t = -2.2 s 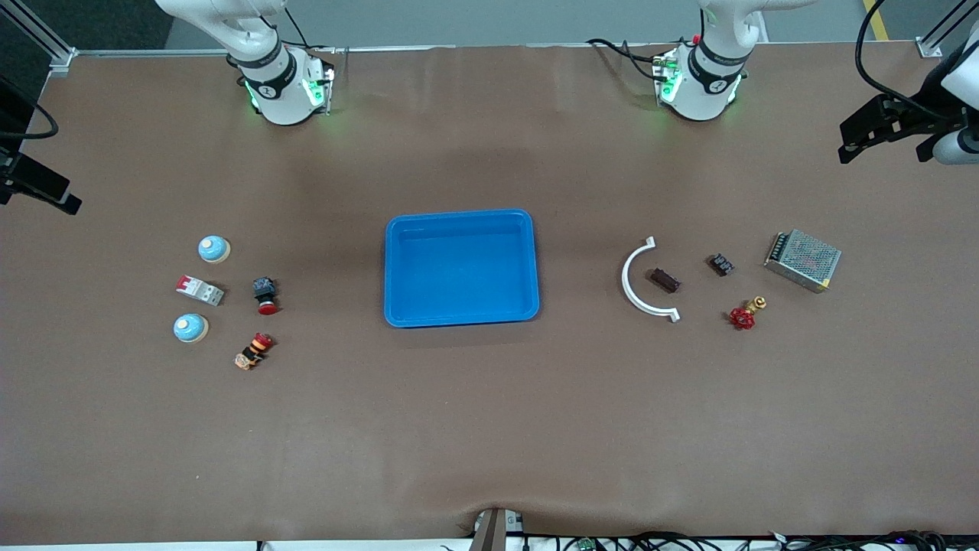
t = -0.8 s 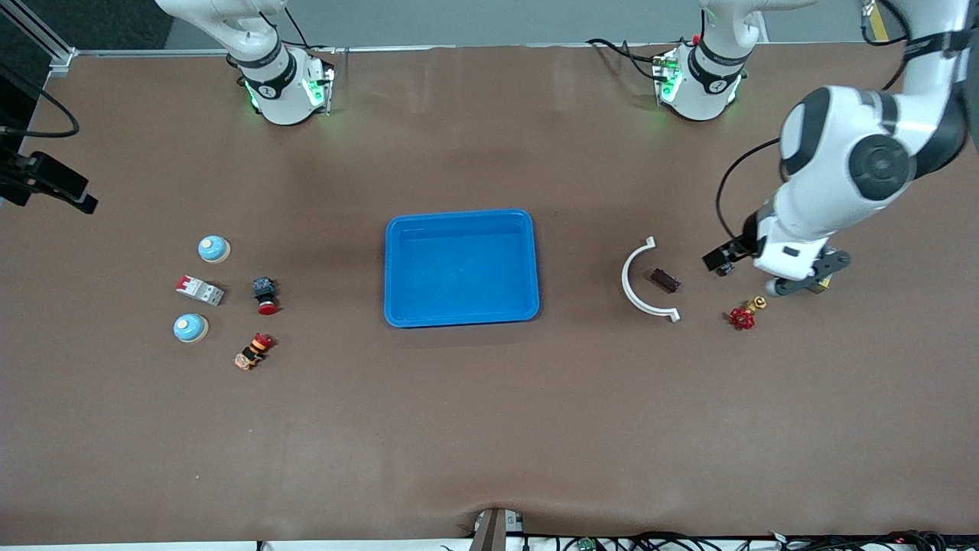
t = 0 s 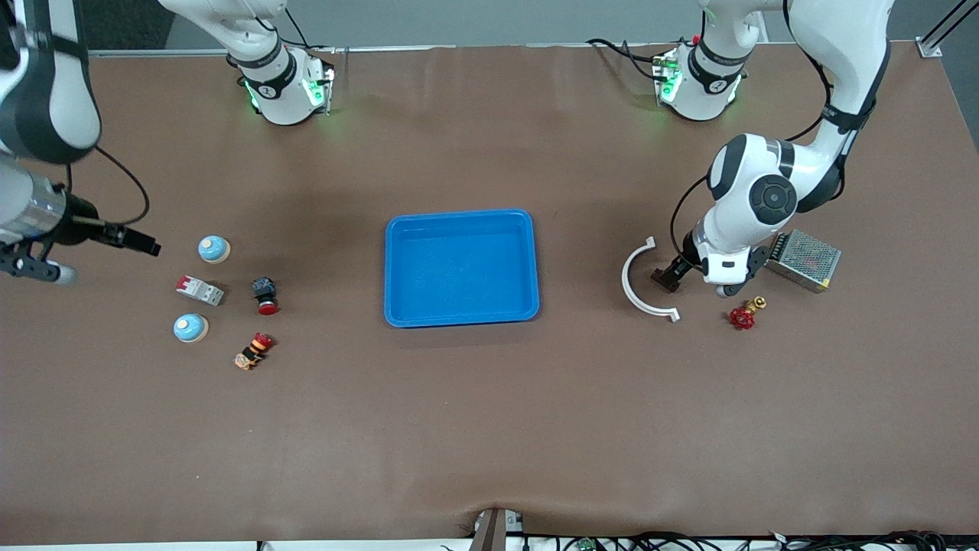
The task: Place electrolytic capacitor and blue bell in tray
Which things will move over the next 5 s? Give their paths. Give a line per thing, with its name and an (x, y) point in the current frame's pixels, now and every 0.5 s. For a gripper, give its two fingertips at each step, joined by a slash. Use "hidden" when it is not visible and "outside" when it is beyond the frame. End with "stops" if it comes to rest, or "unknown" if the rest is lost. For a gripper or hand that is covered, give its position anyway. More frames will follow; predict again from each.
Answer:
blue bell: (190, 328) (190, 328) (190, 327) (198, 325) (205, 322) (215, 319) (278, 291) (341, 264) (399, 250) (421, 246) (424, 245)
dark brown electrolytic capacitor: (664, 280) (664, 280) (665, 278) (616, 269) (566, 259) (518, 250) (510, 252) (502, 254) stops
robot's left gripper: (667, 277)/(690, 251) (658, 285)/(678, 261) (661, 281)/(668, 271) (652, 293)/(660, 284) (585, 278)/(594, 268) (510, 254)/(518, 245) (496, 252)/(503, 243) (490, 265)/(504, 247) (551, 290)/(577, 258) (640, 303)/(668, 272) (697, 302)/(725, 272)
robot's right gripper: (113, 241)/(157, 251) (121, 291)/(160, 301) (150, 311)/(186, 321) (175, 324)/(210, 333) (184, 326)/(209, 332) (203, 316)/(229, 319) (232, 283)/(261, 288) (324, 254)/(350, 265) (394, 240)/(417, 252) (413, 237)/(436, 249) (416, 238)/(438, 250)

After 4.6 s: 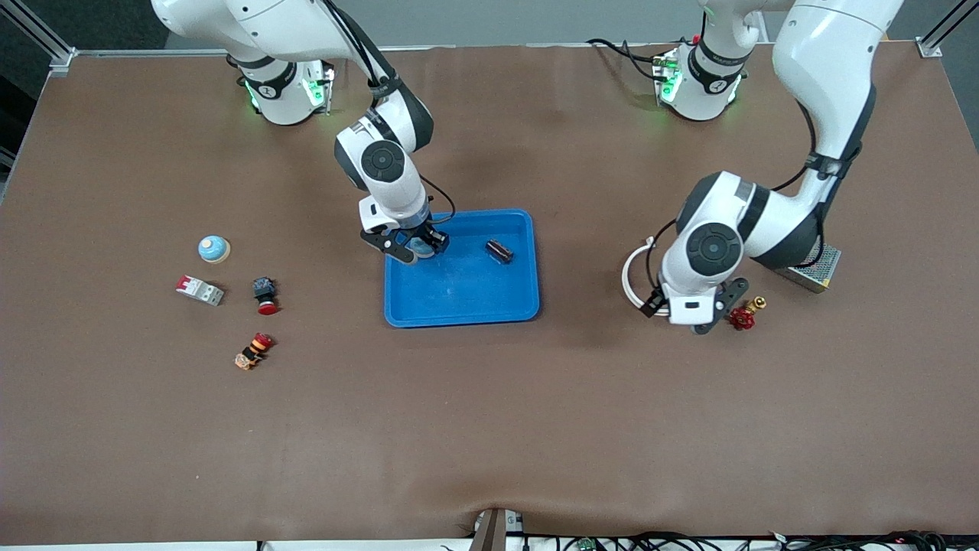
black electrolytic capacitor: hidden hidden (720, 265) (718, 269) (715, 277) (709, 285) (637, 288) (564, 291) (506, 288) (499, 285) (501, 280)
robot's left gripper: (654, 304)/(682, 272) (708, 299)/(737, 270) (719, 289)/(747, 261) (721, 281)/(740, 262) (723, 277)/(733, 267) (715, 287)/(725, 278) (689, 307)/(699, 296) (584, 309)/(594, 298) (509, 290)/(518, 278) (506, 287)/(512, 275) (505, 297)/(515, 276)
robot's right gripper: (415, 237)/(438, 248) (416, 239)/(439, 250) (411, 234)/(443, 251) (392, 221)/(428, 242) (255, 226)/(300, 240) (185, 219)/(230, 226) (162, 228)/(201, 232) (174, 234)/(211, 239) (185, 249)/(221, 254) (194, 253)/(229, 259) (197, 250)/(232, 255)

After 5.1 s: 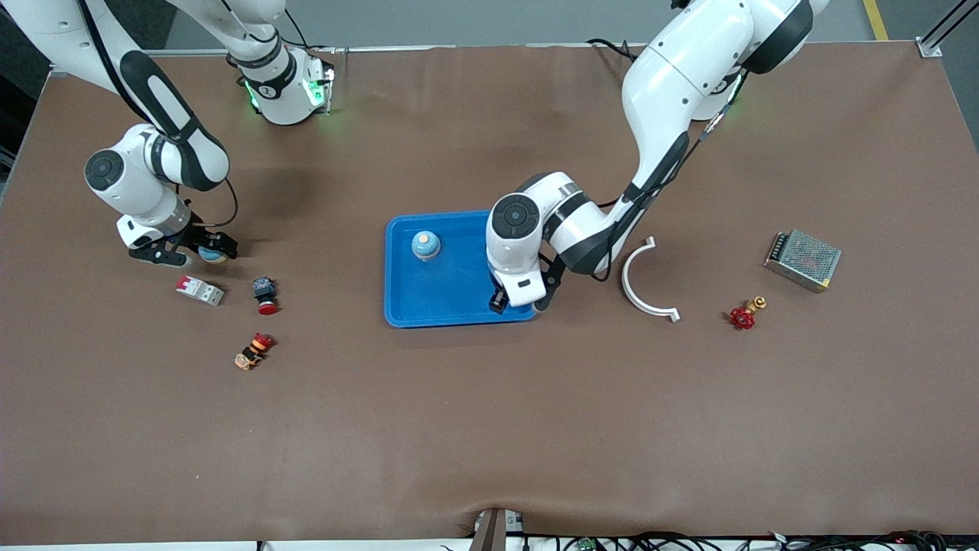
blue bell: (214, 248) (214, 248) (213, 245) (235, 249) (258, 253) (282, 258) (363, 276) (390, 287) (412, 290) (421, 287) (425, 285)
robot's left gripper: (503, 304)/(516, 277) (547, 336)/(575, 301) (633, 326)/(674, 293) (737, 257)/(791, 231) (807, 199)/(876, 186) (825, 188)/(898, 178) (844, 191)/(915, 177) stops
robot's right gripper: (198, 250)/(232, 255) (203, 252)/(228, 256) (202, 244)/(227, 247) (188, 233)/(214, 237) (221, 241)/(249, 250) (268, 257)/(294, 271) (351, 271)/(372, 290) (380, 283)/(399, 303) (403, 280)/(421, 299) (412, 278)/(430, 297) (416, 277)/(434, 296)

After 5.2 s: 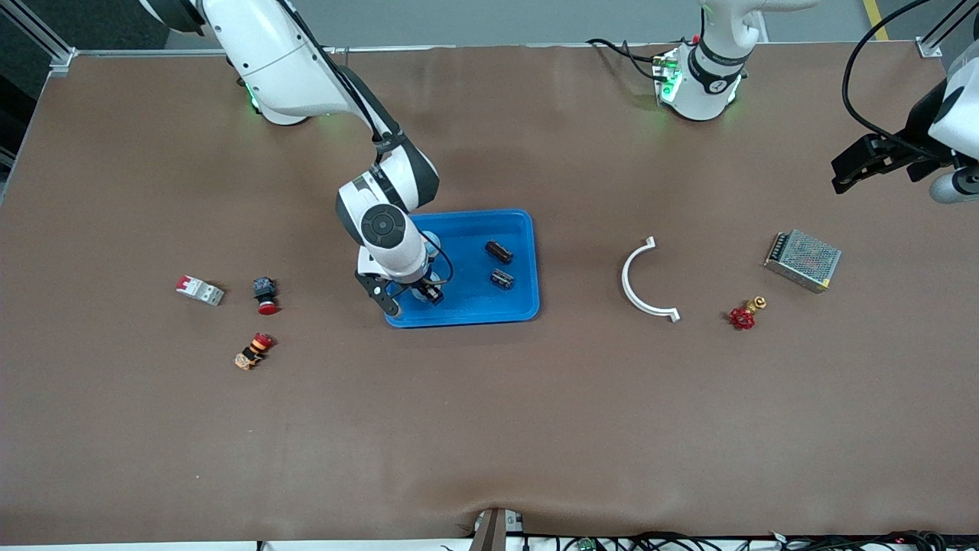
robot's right gripper: (416, 277)/(434, 296) (414, 272)/(438, 298) (414, 271)/(439, 298) (401, 272)/(427, 302) (359, 268)/(394, 292) (293, 274)/(335, 291) (256, 284)/(302, 298) (177, 283)/(229, 293) (144, 267)/(200, 280) (104, 229)/(166, 240) (44, 222)/(105, 229)

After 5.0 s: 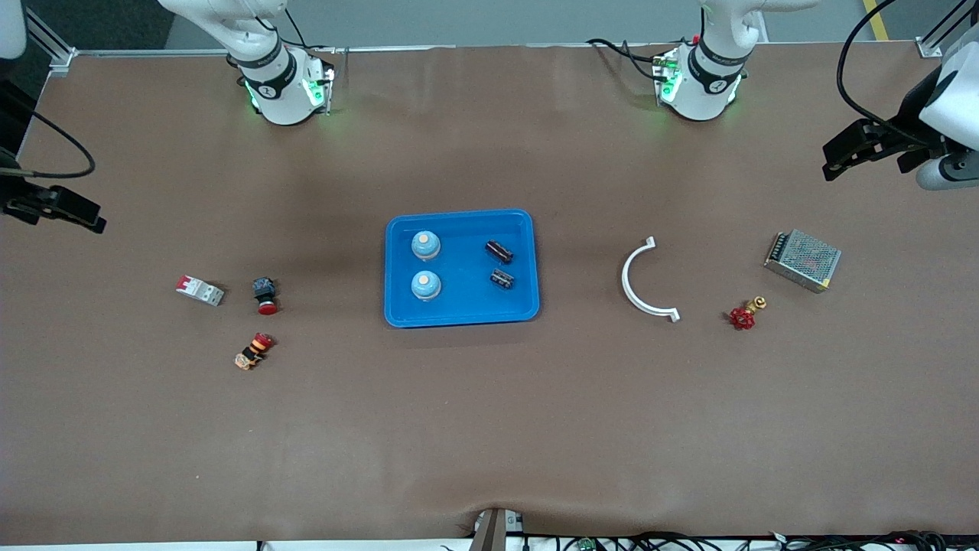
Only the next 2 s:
robot's right gripper: (40, 220)/(101, 227) (16, 200)/(78, 209) outside/(55, 196) outside/(67, 211) (33, 204)/(97, 212)

